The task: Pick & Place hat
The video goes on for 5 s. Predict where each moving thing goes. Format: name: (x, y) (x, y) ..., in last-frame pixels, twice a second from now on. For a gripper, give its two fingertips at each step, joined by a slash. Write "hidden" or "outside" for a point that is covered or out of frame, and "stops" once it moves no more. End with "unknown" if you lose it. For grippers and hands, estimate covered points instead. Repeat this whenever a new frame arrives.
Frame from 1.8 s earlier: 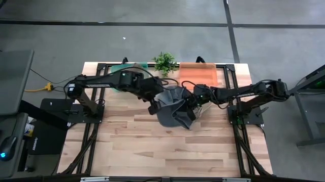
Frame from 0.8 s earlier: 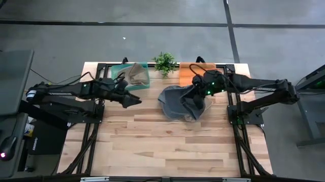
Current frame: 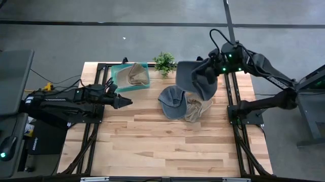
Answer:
dark gray-blue cap: (197, 79) (200, 66) (199, 61) (198, 63) (199, 64) (198, 67) (197, 69) (196, 73) stops
robot's right gripper: (195, 72)/(195, 72) (198, 61)/(198, 61) (197, 57)/(197, 57) (196, 60)/(196, 60) (196, 61)/(196, 61) (195, 64)/(195, 64) (194, 64)/(194, 64) (194, 71)/(194, 71) (193, 73)/(195, 71) (197, 69)/(201, 66) (204, 64)/(209, 61)

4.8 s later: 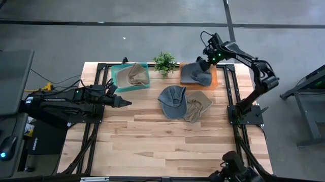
blue denim cap: (173, 102) (173, 102) (173, 102) (173, 102) (173, 102) (173, 102) (173, 102) (173, 102) (172, 103) (171, 101) (171, 87)
robot's right gripper: (202, 66)/(207, 64) (201, 67)/(205, 64) (193, 79)/(197, 76) (187, 91)/(192, 88) (181, 93)/(189, 91) (178, 95)/(186, 94) (177, 97)/(185, 96) (176, 98)/(183, 98) (179, 98)/(179, 98) (176, 97)/(176, 97) (180, 87)/(181, 87)

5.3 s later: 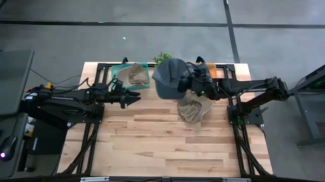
blue denim cap: (170, 78) (171, 72) (172, 65) (173, 63) (172, 66) (172, 68) (173, 70) (174, 72) (176, 70) (184, 76) (186, 81)
robot's left gripper: (140, 95)/(141, 98) (152, 87)/(152, 93) (165, 82)/(166, 87) (168, 71)/(171, 74) (165, 68)/(169, 70) (167, 70)/(168, 71) (169, 74)/(169, 74) (169, 74)/(169, 74) (168, 70)/(168, 70) (173, 75)/(173, 75) (178, 84)/(178, 84)
robot's right gripper: (181, 78)/(181, 78) (179, 67)/(180, 67) (179, 65)/(179, 65) (177, 66)/(178, 66) (175, 70)/(176, 70) (175, 71)/(176, 71) (175, 74)/(176, 73) (177, 78)/(180, 76) (179, 87)/(184, 84) (196, 94)/(201, 91) (217, 85)/(220, 81)

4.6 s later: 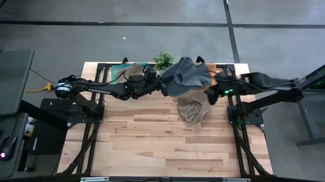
blue denim cap: (185, 77) (186, 82) (186, 86) (186, 90) (186, 91) stops
robot's left gripper: (174, 77)/(174, 77) (178, 84)/(178, 84) (178, 86)/(178, 86) (178, 87)/(178, 87) (177, 88)/(177, 88) (177, 87)/(177, 87) (177, 87)/(177, 87) (177, 87)/(177, 87) (177, 87)/(177, 87) (178, 86)/(177, 88) (179, 84)/(177, 88)
robot's right gripper: (203, 93)/(207, 89) (218, 84)/(221, 80) (209, 88)/(213, 82) (203, 87)/(207, 81) (198, 88)/(200, 82) (188, 92)/(190, 86) (189, 89)/(189, 87) stops

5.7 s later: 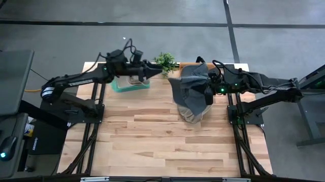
blue denim cap: (190, 94) (191, 85) (194, 73) (196, 68) (196, 67) (196, 68) (196, 69) (196, 69) (196, 69) (197, 71) (197, 72)
robot's left gripper: (162, 68)/(162, 71) (146, 68)/(146, 71) (141, 76)/(141, 80) (139, 88)/(138, 89) (134, 90)/(132, 91) stops
robot's right gripper: (191, 88)/(191, 88) (192, 80)/(192, 80) (195, 67)/(195, 67) (192, 64)/(192, 64) (191, 63)/(191, 63) (190, 65)/(190, 65) (196, 67)/(196, 67) (200, 66)/(200, 66) (199, 66)/(200, 66) (195, 71)/(201, 71) (194, 74)/(201, 74)

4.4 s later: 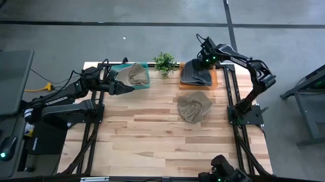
robot's left gripper: (134, 89)/(133, 90) (134, 90)/(133, 91) (134, 90)/(133, 90) (134, 89)/(133, 90) (134, 89)/(133, 89) (134, 89)/(133, 90) (134, 89)/(133, 90) (133, 93)/(132, 94) (132, 98)/(130, 100) (131, 101)/(129, 103) (130, 102)/(128, 104)
robot's right gripper: (196, 70)/(200, 70) (193, 73)/(200, 74) (199, 74)/(206, 74) (205, 72)/(212, 71) (213, 68)/(221, 67) (212, 66)/(219, 65) (205, 71)/(212, 70) (197, 82)/(204, 82) (192, 93)/(200, 94) (188, 117)/(195, 113) (198, 129)/(198, 121)

